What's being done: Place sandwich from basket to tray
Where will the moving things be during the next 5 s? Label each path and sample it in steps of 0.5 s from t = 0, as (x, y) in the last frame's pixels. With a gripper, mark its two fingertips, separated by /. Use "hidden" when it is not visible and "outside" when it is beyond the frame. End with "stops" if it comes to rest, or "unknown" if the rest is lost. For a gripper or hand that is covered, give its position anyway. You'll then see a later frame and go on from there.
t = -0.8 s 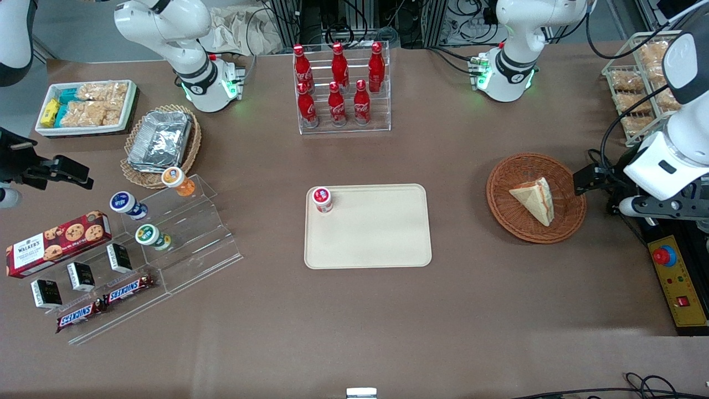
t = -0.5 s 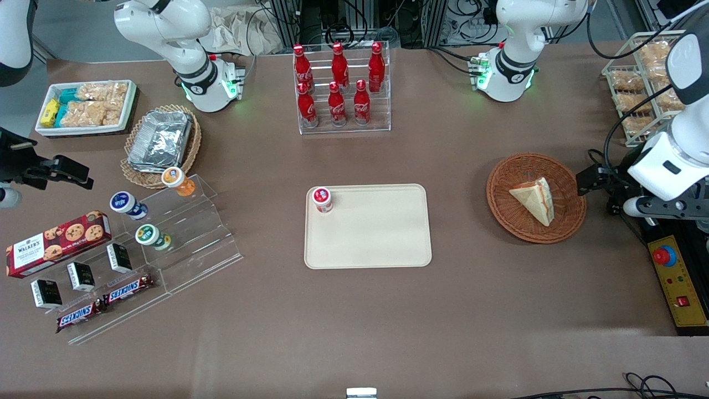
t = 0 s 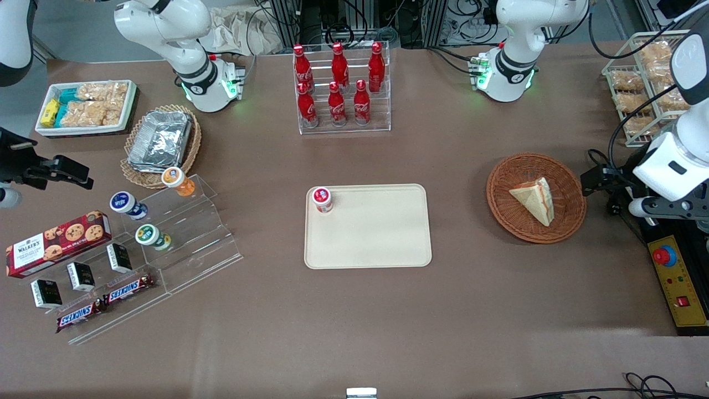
wrapped triangular sandwich: (535, 199) (535, 199) (535, 199) (535, 199) (535, 199) (535, 199) (535, 199) (537, 198) (542, 196) (548, 194) (569, 187)
gripper: (584, 193)/(629, 194) (580, 187)/(624, 188) (576, 178)/(620, 178) (564, 170)/(602, 165) (561, 175)/(590, 160) (548, 186)/(570, 168) (537, 195)/(557, 176) (526, 199)/(544, 180) (531, 197)/(538, 189) (541, 191)/(547, 185) (563, 183)/(569, 176)

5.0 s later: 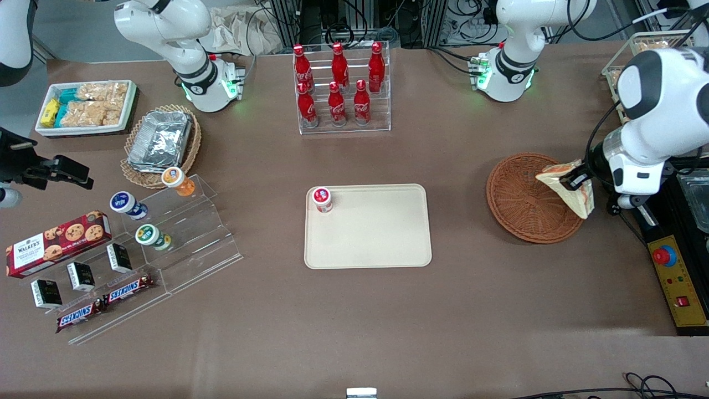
wrapped triangular sandwich: (569, 187) (556, 192) (506, 204) (455, 217) (425, 225) (418, 228) stops
gripper: (562, 183)/(569, 176) (547, 184)/(557, 179) (478, 188)/(490, 186) (434, 203)/(445, 203) (421, 213)/(432, 213) (411, 218)/(421, 218) (409, 221)/(424, 220) (408, 223)/(440, 220) (447, 220)/(484, 217) (514, 224)/(555, 223) (578, 205)/(623, 205)

